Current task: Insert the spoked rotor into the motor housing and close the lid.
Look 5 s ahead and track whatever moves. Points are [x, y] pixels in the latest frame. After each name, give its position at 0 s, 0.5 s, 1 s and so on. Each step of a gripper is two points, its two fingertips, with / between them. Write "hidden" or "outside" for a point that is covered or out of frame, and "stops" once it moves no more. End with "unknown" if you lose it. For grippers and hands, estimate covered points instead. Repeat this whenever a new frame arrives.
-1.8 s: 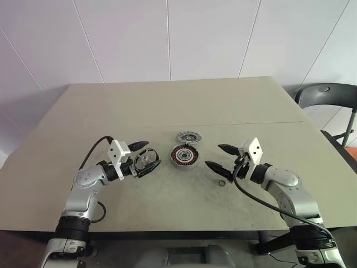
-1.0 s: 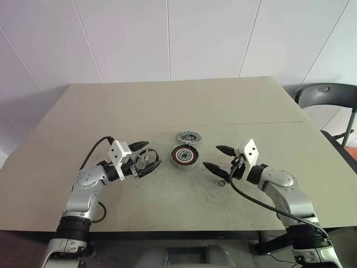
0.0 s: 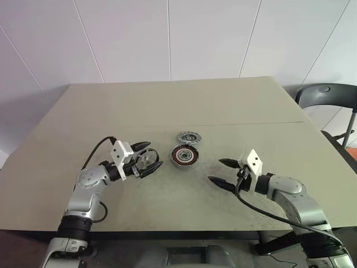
small metal bearing ring: hidden [222, 183] [223, 184] [205, 171] [188, 157] [183, 154] stops
right gripper: [219, 160]/[208, 177] [221, 173]/[211, 192] [221, 176]/[215, 188] [205, 164]/[200, 173] [189, 152]/[185, 158] [184, 150]/[181, 155] stops

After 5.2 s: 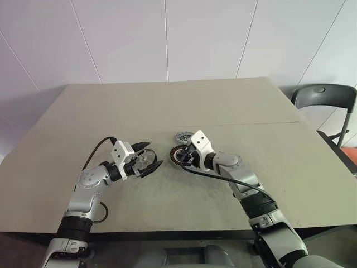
spoked rotor: [144, 160] [144, 160] [144, 160] [142, 160] [140, 161] [141, 160] [142, 160] [138, 158] [139, 156] [140, 155] [141, 154]
left gripper: [151, 143]/[163, 161] [151, 143]/[163, 161] [151, 142]/[163, 160] [138, 156]/[151, 167] [121, 173]/[136, 175] [146, 156]/[147, 160] [141, 159]/[139, 161] [138, 154]/[138, 157] [135, 160]/[138, 162] [135, 160]/[137, 162] [138, 154]/[138, 157]
right gripper: [184, 150]/[180, 156] [184, 149]/[180, 155] [184, 149]/[180, 155] [186, 144]/[183, 149] [187, 140]/[186, 143] [187, 140]/[186, 143] [187, 141]/[186, 143] stops

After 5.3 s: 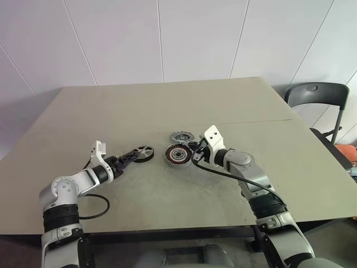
spoked rotor: [142, 154] [143, 153] [155, 150] [172, 148] [176, 149] [177, 151] [176, 155] [175, 158] stops
round silver motor lid: [182, 137] [182, 137] [183, 137] [182, 137] [181, 137] [182, 138] [186, 141] [190, 145] [195, 149] stops
left gripper: [139, 151]/[139, 154] [138, 155]/[138, 158] [149, 154]/[149, 156] [166, 150]/[166, 153] [170, 151]/[170, 154] [170, 152]/[170, 155] [168, 151]/[168, 154] [166, 150]/[166, 153] [164, 147]/[164, 149] [170, 150]/[169, 152] [175, 150]/[175, 152]
right gripper: [189, 142]/[188, 145] [189, 143]/[188, 145] [193, 146]/[191, 148] [197, 152]/[196, 154] stops

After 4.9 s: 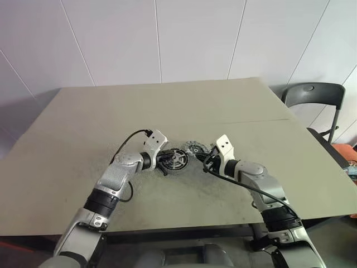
spoked rotor: [175, 160] [175, 160] [175, 160] [175, 160] [175, 160] [178, 156] [181, 151] [180, 151] [180, 151] [178, 152] [179, 159]
motor housing with copper coils: [175, 161] [175, 161] [175, 161] [175, 161] [175, 161] [178, 158] [181, 153] [180, 154] [180, 154] [178, 154] [179, 160]
round silver motor lid: [195, 149] [195, 149] [195, 149] [195, 149] [195, 149] [200, 158] [207, 169] [205, 167] [205, 167] [204, 168] [208, 174]
left gripper: [174, 152]/[173, 155] [172, 145]/[173, 147] [164, 148]/[165, 150] [162, 151]/[163, 153] [161, 151]/[162, 152] [159, 153]/[161, 154] [158, 154]/[160, 155] [158, 154]/[160, 155] [159, 153]/[160, 155] [159, 154]/[160, 156] [159, 156]/[160, 158]
right gripper: [196, 153]/[195, 155] [193, 150]/[191, 154] [188, 150]/[184, 158] [186, 153]/[182, 169] [185, 149]/[181, 172] [188, 148]/[182, 171] [188, 144]/[182, 164] [185, 145]/[178, 166] [183, 145]/[176, 167] [184, 145]/[178, 164] [187, 151]/[182, 172]

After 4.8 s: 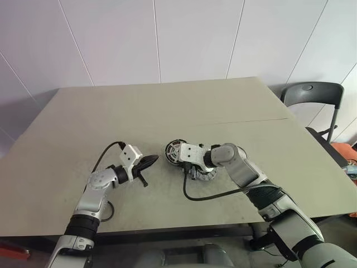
spoked rotor: [178, 152] [181, 169] [176, 169] [178, 169] [178, 169] [178, 169] [178, 170] [177, 170] [177, 170] [181, 168] [185, 166]
motor housing with copper coils: [178, 154] [181, 171] [176, 171] [178, 171] [178, 171] [178, 171] [178, 172] [177, 172] [177, 172] [181, 170] [185, 169]
round silver motor lid: [204, 170] [214, 180] [208, 176] [207, 176] [207, 173] [207, 170] [207, 164] [205, 165] [205, 161] [202, 155] [199, 150]
left gripper: [158, 156]/[159, 157] [160, 157]/[161, 159] [161, 164]/[161, 166] [162, 163]/[162, 165] [163, 164]/[163, 166] [164, 164]/[164, 167] [163, 166]/[163, 168] [162, 166]/[162, 167] [161, 165]/[162, 167] [159, 167]/[160, 169] [158, 169]/[158, 170]
right gripper: [184, 145]/[178, 164] [191, 160]/[187, 183] [187, 162]/[185, 186] [169, 152]/[167, 167] [179, 162]/[178, 173] [188, 171]/[191, 181] [202, 152]/[203, 162] [195, 158]/[200, 166] [197, 146]/[203, 158] [195, 144]/[198, 156] [193, 143]/[193, 153]

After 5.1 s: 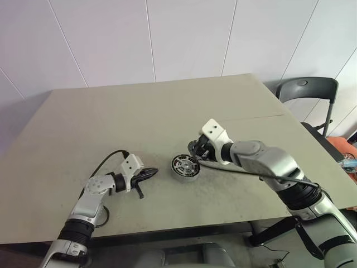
round silver motor lid: [198, 149] [189, 158] [183, 165] [182, 166] [182, 166] [181, 166] [187, 166] [187, 166] [188, 166] stops
left gripper: [157, 169]/[158, 171] [158, 168]/[159, 170] [160, 166]/[160, 168] [159, 165]/[160, 167] [158, 164]/[158, 166] [158, 164]/[158, 166] [158, 164]/[159, 165] [159, 163]/[160, 165] [162, 160]/[163, 162] [169, 157]/[170, 159] [182, 154]/[182, 156]
right gripper: [192, 143]/[192, 153] [182, 148]/[181, 160] [181, 147]/[171, 161] [186, 144]/[173, 159] [182, 154]/[171, 170] [181, 155]/[172, 169] [186, 155]/[178, 169] [187, 155]/[179, 169] [188, 155]/[180, 170] stops

